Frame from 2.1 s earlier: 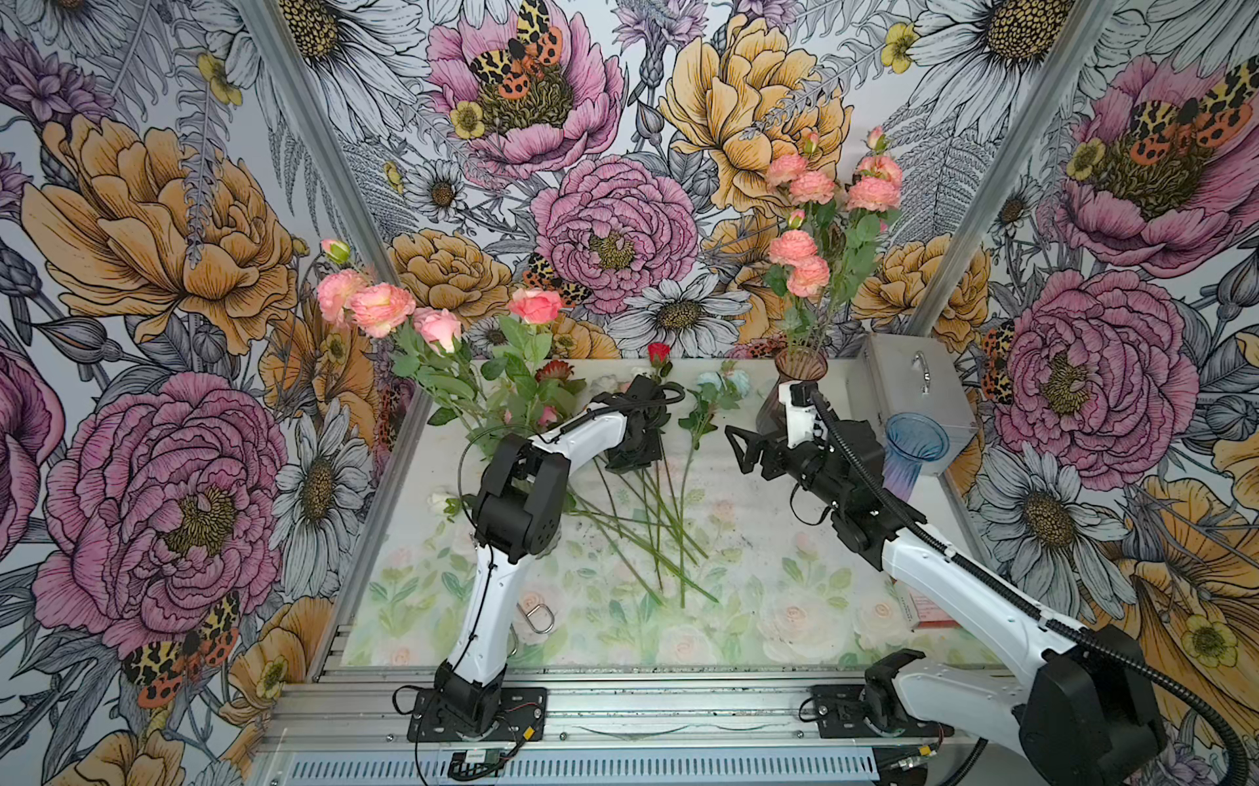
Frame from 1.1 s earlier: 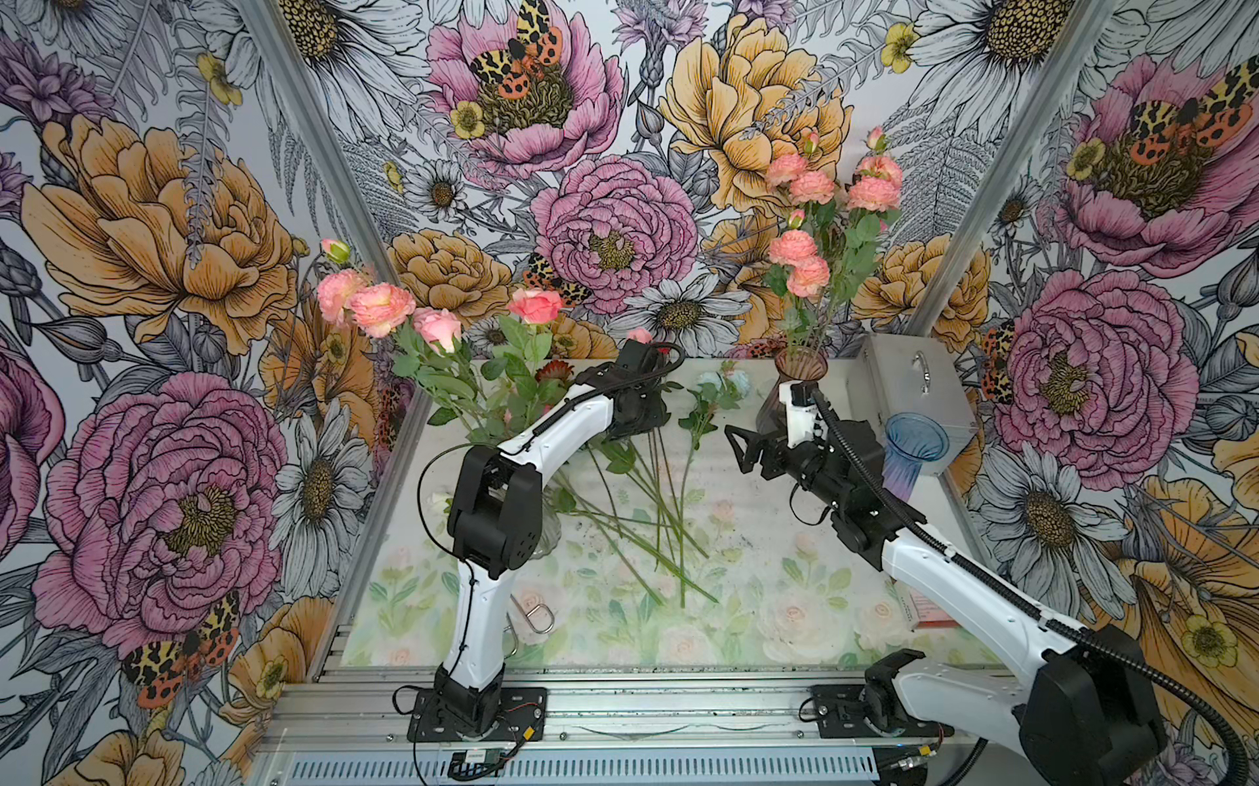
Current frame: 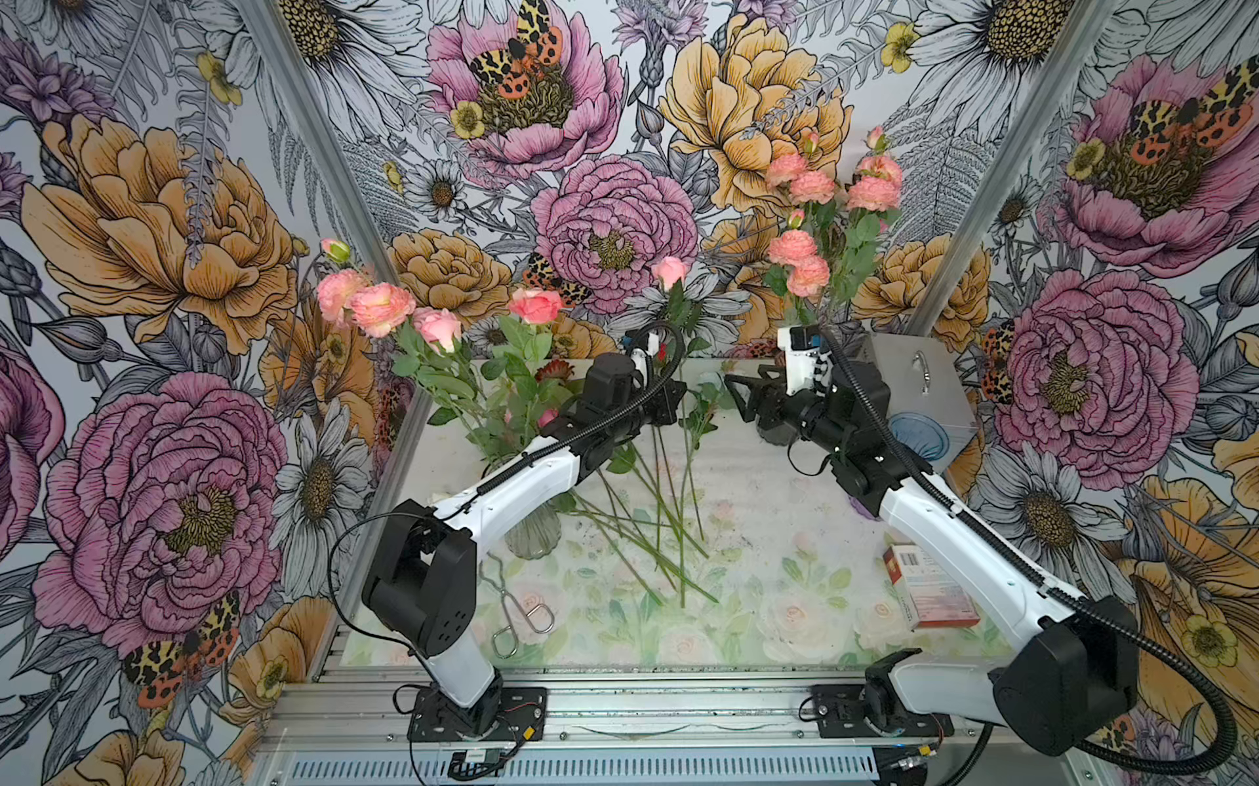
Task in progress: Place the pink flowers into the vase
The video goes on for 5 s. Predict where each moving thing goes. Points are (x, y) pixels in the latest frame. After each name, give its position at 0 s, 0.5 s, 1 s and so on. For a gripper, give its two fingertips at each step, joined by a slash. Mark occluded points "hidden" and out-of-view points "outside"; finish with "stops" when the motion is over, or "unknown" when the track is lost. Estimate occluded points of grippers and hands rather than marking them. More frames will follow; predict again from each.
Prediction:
light pink rose: (669, 385) (674, 382) (680, 379) (685, 377) (718, 365) (770, 346) (823, 326) (897, 308) (984, 290) (1057, 273) (1053, 279)
robot's left gripper: (684, 387)/(686, 387) (691, 386)/(692, 386) (697, 383)/(699, 383) (702, 380)/(703, 380) (703, 381)/(704, 381) (686, 370)/(700, 370) (672, 366)/(712, 369) (719, 375)/(767, 404) (737, 385)/(782, 425) stops
robot's right gripper: (727, 378)/(758, 369) (710, 397)/(727, 390) (697, 410)/(710, 404) (693, 413)/(704, 409) (692, 405)/(694, 405) (699, 401)/(700, 401) (775, 369)/(777, 368) (861, 342)/(863, 342) (950, 342)/(952, 343) (1003, 314)/(1005, 315) (1002, 323)/(1004, 324)

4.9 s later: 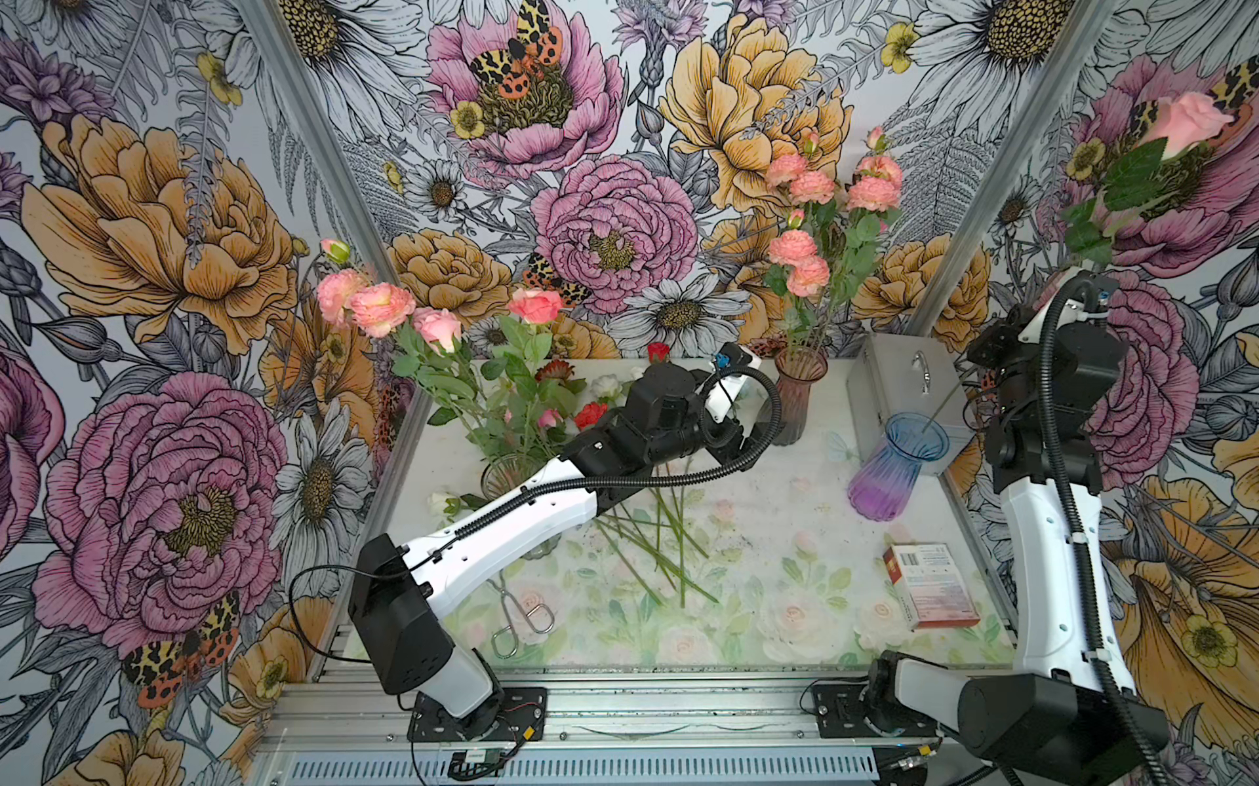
light pink rose: (1066, 265) (1001, 334) (972, 365) (971, 387) (990, 400) (1003, 407) stops
robot's left gripper: (738, 386)/(783, 426) (740, 387)/(784, 426) (741, 388)/(785, 427) (739, 384)/(784, 423) (733, 384)/(779, 421) (705, 379)/(753, 405) (681, 376)/(731, 390) (631, 448)/(673, 437) (622, 494)/(652, 471) (609, 506)/(631, 485) (607, 498)/(620, 485)
robot's right gripper: (1016, 308)/(1019, 309) (962, 369)/(964, 370) (936, 395)/(938, 396) (935, 409)/(943, 413) (932, 400)/(966, 416) (911, 396)/(969, 421) (846, 383)/(903, 387) (808, 389)/(859, 388) (805, 385)/(856, 382) (803, 386)/(853, 382) (752, 415)/(792, 404)

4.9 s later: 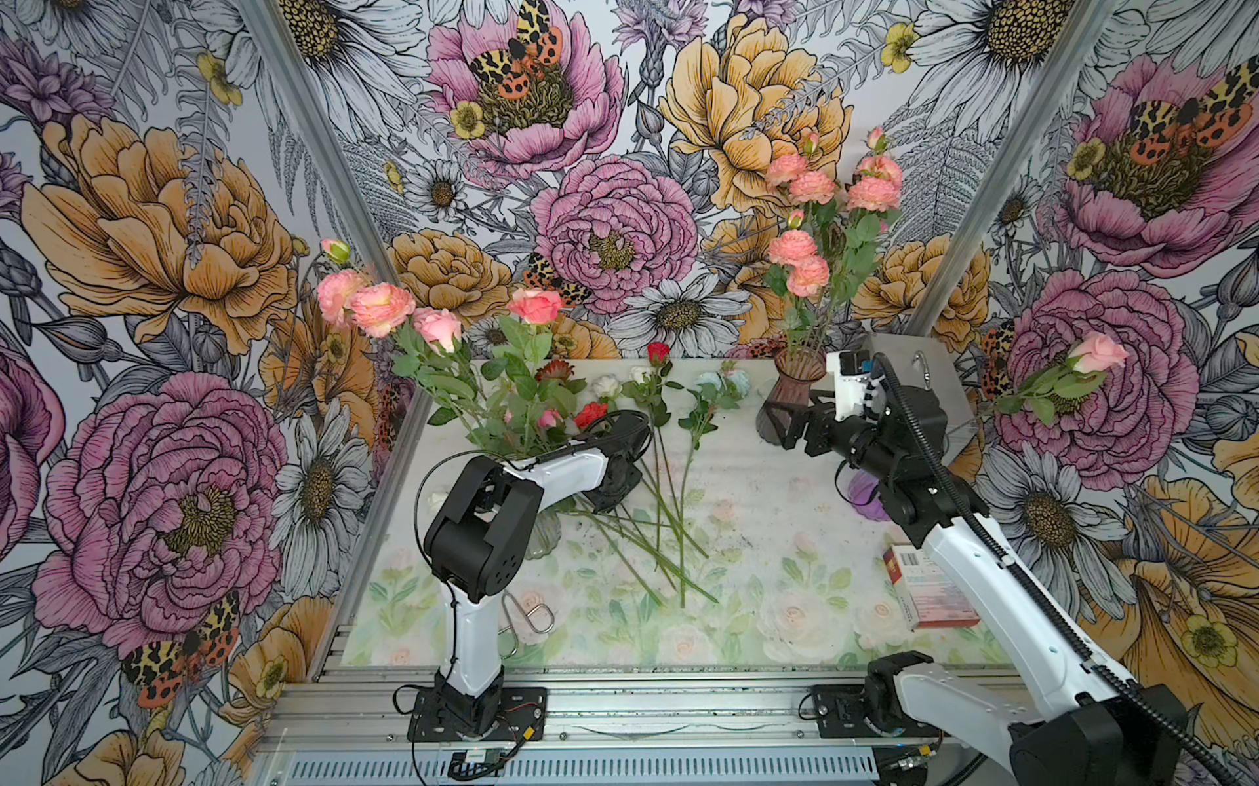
deep pink rose: (598, 501) (598, 501) (599, 498) (616, 435) (645, 374) (667, 360) (674, 362) (678, 365) (681, 368) (689, 366) (759, 336)
robot's left gripper: (607, 500)/(622, 485) (610, 493)/(619, 485) (613, 488)/(614, 487) (623, 439)/(625, 438) (661, 378)/(662, 378) (687, 368)/(689, 368) (696, 368)/(698, 367) (701, 374)/(702, 374) (703, 376)/(705, 376) (702, 377)/(708, 376) (684, 374)/(721, 364)
robot's right gripper: (766, 404)/(809, 394) (724, 446)/(761, 431) (716, 452)/(754, 436) (712, 456)/(750, 440) (717, 445)/(750, 428) (711, 436)/(734, 423) (704, 420)/(723, 410) (703, 406)/(716, 400) (702, 400)/(710, 396) (704, 397)/(705, 396) (739, 389)/(740, 389)

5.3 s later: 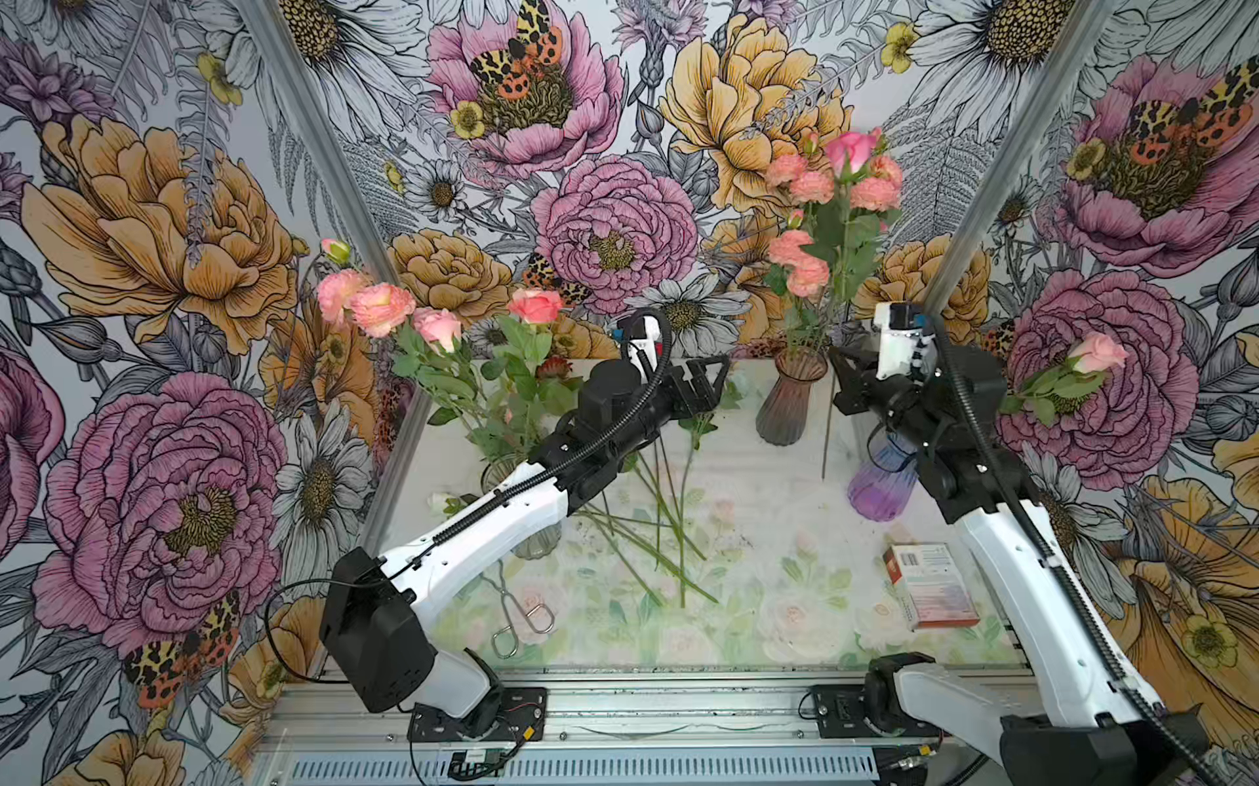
deep pink rose: (844, 299) (982, 257) (996, 269) (984, 320) (987, 353) (984, 382) (989, 405) (1004, 417) stops
robot's left gripper: (684, 369)/(728, 361) (732, 371)/(773, 380) (736, 384)/(777, 402) (732, 388)/(773, 405) (732, 387)/(773, 404) (731, 387)/(772, 403) (731, 387)/(772, 403) (731, 388)/(772, 402) (727, 386)/(767, 397) (673, 366)/(713, 364) (667, 346)/(709, 342)
robot's right gripper: (830, 351)/(831, 351) (956, 326)/(958, 326) (954, 333)/(956, 333) (954, 373)/(956, 373) (952, 405)/(953, 406) (941, 417)/(943, 418) (930, 424)/(945, 432) (921, 422)/(955, 439) (897, 422)/(952, 449) (833, 414)/(892, 416) (684, 489)/(722, 465)

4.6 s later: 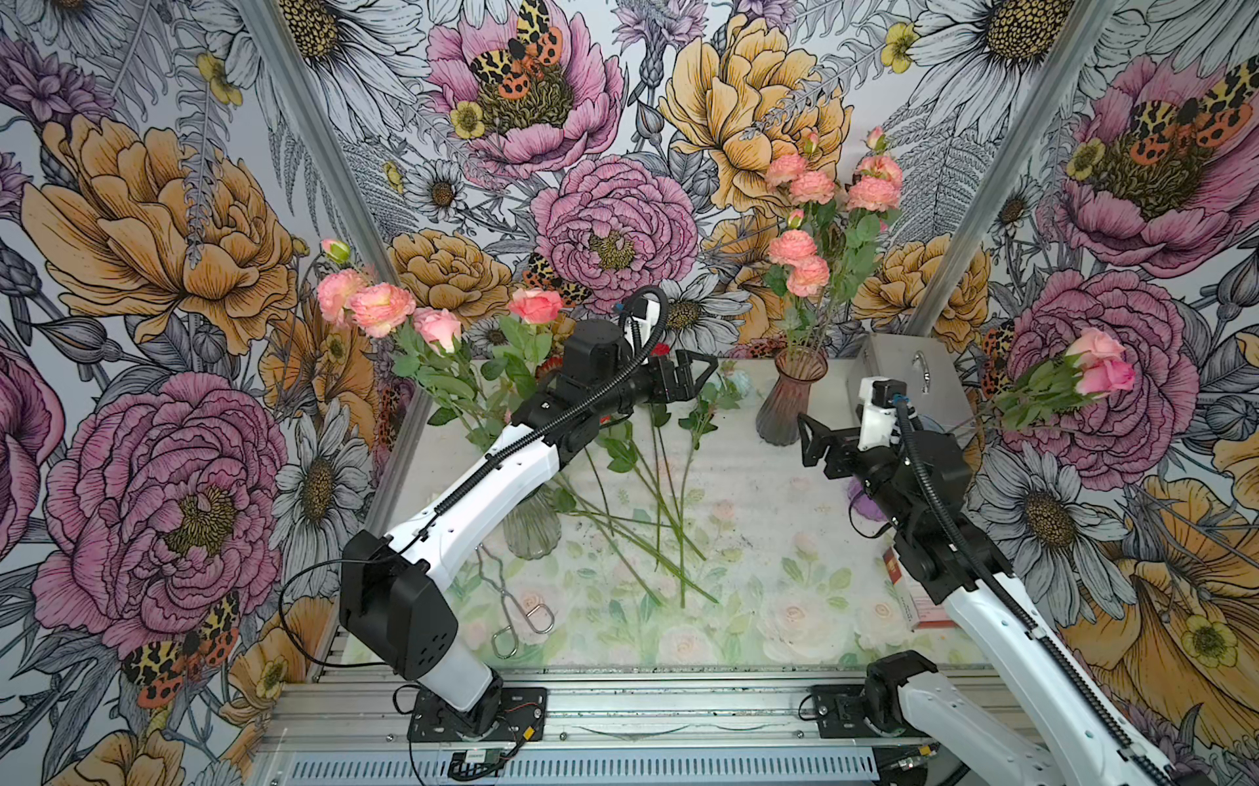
pale pink multi-bloom flower stem: (586, 499) (586, 499) (587, 499) (600, 489) (612, 480) (622, 474) (622, 474) (622, 474) (622, 473) (634, 466) (645, 458)
bright red rose: (637, 479) (637, 479) (638, 479) (648, 474) (658, 469) (665, 466) (665, 466) (665, 466) (665, 466) (672, 468) (678, 471)
robot's left gripper: (674, 365)/(715, 362) (659, 342)/(700, 336) (651, 336)/(691, 326) stops
robot's right gripper: (799, 416)/(854, 409) (664, 508)/(699, 482) (613, 548)/(645, 518) (600, 543)/(635, 513) (621, 517)/(658, 495) (659, 495)/(698, 482) (652, 486)/(687, 469) (650, 487)/(670, 475) (647, 487)/(664, 477) (653, 490)/(656, 488) (664, 480)/(666, 479)

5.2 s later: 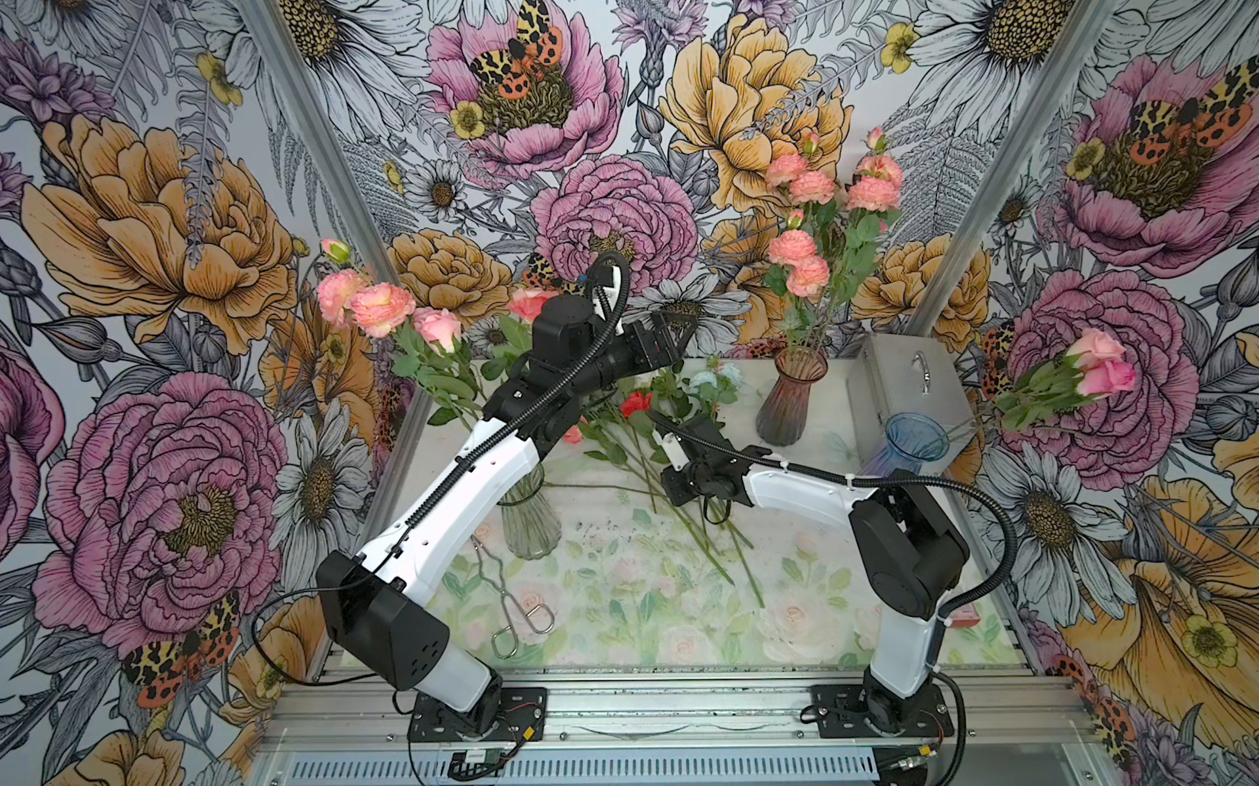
pale pink multi-bloom flower stem: (649, 456) (649, 456) (649, 456) (649, 456) (657, 437) (681, 411) (730, 371) (721, 372) (712, 373) (704, 370) (700, 352)
robot's left gripper: (656, 334)/(696, 321) (656, 334)/(696, 321) (651, 339)/(690, 325) (650, 339)/(689, 325) (650, 344)/(688, 327) (660, 360)/(695, 338) (686, 384)/(713, 355) (710, 377)/(735, 351) (720, 359)/(730, 348) (721, 355)/(722, 354) (721, 364)/(722, 363)
robot's right gripper: (663, 484)/(671, 480) (655, 488)/(668, 481) (654, 491)/(660, 488) (655, 492)/(658, 491) (666, 461)/(667, 460) (709, 449)/(710, 448) (756, 419)/(757, 419) (756, 422)/(758, 421) (749, 429)/(750, 428) (734, 435)/(735, 434) (725, 417)/(755, 405)

